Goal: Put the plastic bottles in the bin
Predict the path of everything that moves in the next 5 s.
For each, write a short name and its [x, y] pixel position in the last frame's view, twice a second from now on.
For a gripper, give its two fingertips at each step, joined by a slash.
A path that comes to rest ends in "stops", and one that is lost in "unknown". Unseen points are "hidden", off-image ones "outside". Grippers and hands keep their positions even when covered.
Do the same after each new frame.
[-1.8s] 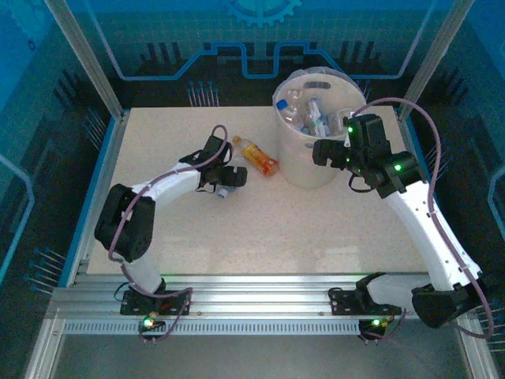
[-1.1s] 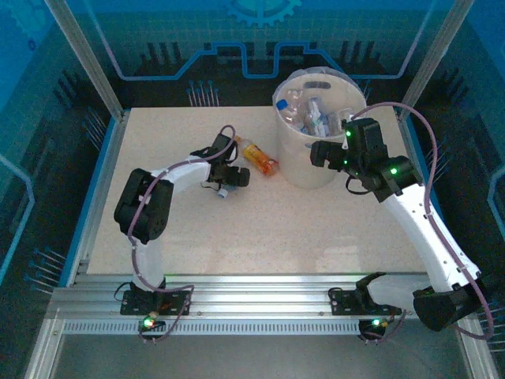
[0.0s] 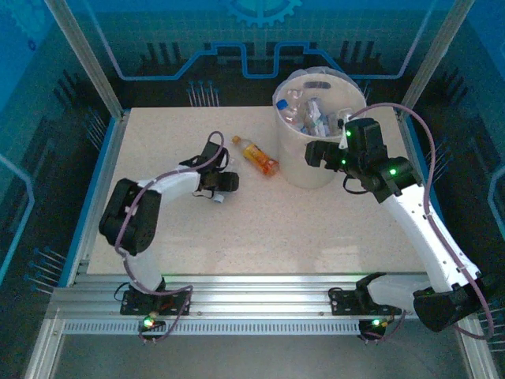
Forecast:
clear bottle with blue label: [224, 175] [222, 170] [237, 165] [242, 165] [247, 165] [255, 161] [279, 132] [322, 88] [328, 97] [334, 106] [336, 110]
robot's left gripper: [217, 183]/[233, 184] [217, 175]/[232, 175] [235, 168]/[247, 171] [246, 166]/[254, 170] [251, 168]/[258, 173] [249, 166]/[260, 174] [239, 162]/[251, 171] [235, 165]/[250, 173] stops
robot's right gripper: [312, 150]/[343, 153] [301, 148]/[328, 152] [265, 153]/[288, 152] [240, 156]/[262, 151] [238, 156]/[253, 151] [244, 155]/[257, 151] [272, 116]/[288, 112] [316, 73]/[336, 71] [322, 88]/[340, 86] [321, 100]/[345, 98] [316, 98]/[348, 94]

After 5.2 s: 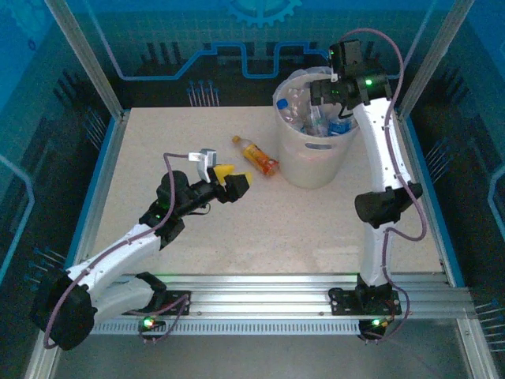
bottle with orange label: [256, 156] [256, 156] [256, 156] [256, 156] [256, 156] [256, 156] [256, 156] [256, 156] [254, 158] [246, 162] [238, 168]
robot's left gripper: [234, 167]/[250, 174] [234, 168]/[251, 174] [234, 167]/[250, 173] [227, 171]/[247, 174] [223, 166]/[245, 167] [227, 159]/[251, 155] [234, 155]/[256, 146] [237, 162]/[258, 151] [239, 162]/[261, 152] [239, 166]/[256, 161] [234, 173]/[245, 170]
robot's right gripper: [319, 95]/[351, 92] [332, 103]/[360, 101] [332, 106]/[346, 105] [325, 100]/[339, 98] [320, 106]/[347, 102] [328, 101]/[363, 98] [334, 121]/[370, 122] [333, 125]/[368, 126] [331, 125]/[366, 126] [328, 128]/[363, 129] [324, 131]/[358, 133]

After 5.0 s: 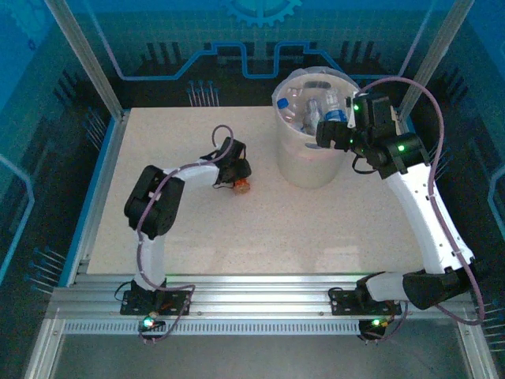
bottle with orange label: [238, 168] [230, 158] [236, 161] [246, 162] [252, 162] [264, 147] [293, 111] [322, 76] [320, 86] [318, 96] [314, 104]
robot's left gripper: [234, 174]/[244, 170] [229, 164]/[239, 161] [237, 166]/[245, 166] [252, 168]/[258, 170] [254, 168]/[261, 170] [249, 162]/[262, 170] [235, 162]/[250, 170] [220, 164]/[239, 170] [212, 166]/[233, 170] stops
robot's right gripper: [324, 131]/[358, 133] [306, 137]/[335, 140] [266, 148]/[292, 147] [241, 151]/[264, 149] [239, 152]/[254, 151] [245, 145]/[259, 143] [287, 90]/[304, 88] [313, 63]/[332, 61] [311, 77]/[329, 73] [306, 90]/[323, 86] [299, 93]/[321, 87]

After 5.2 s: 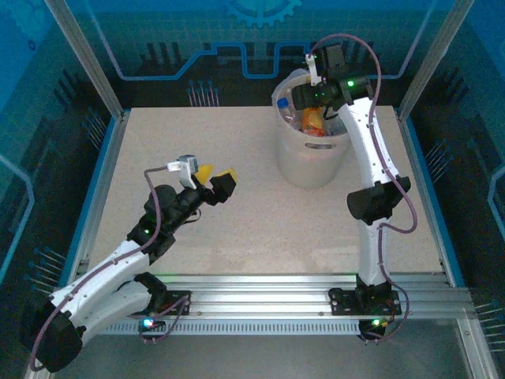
robot's left gripper: [212, 166]/[233, 170] [213, 167]/[235, 171] [213, 167]/[235, 171] [208, 168]/[230, 171] [195, 173]/[220, 176] [178, 184]/[206, 185] [155, 192]/[184, 188] [150, 192]/[179, 187] [160, 188]/[188, 186] [158, 180]/[186, 178] [162, 176]/[187, 175]
robot's right gripper: [299, 99]/[325, 93] [297, 97]/[327, 91] [320, 95]/[352, 91] [340, 139]/[376, 140] [352, 176]/[386, 181] [355, 195]/[387, 203] [351, 197]/[382, 203] [343, 195]/[374, 197] [341, 187]/[371, 189] [342, 181]/[371, 181] [332, 180]/[359, 178]

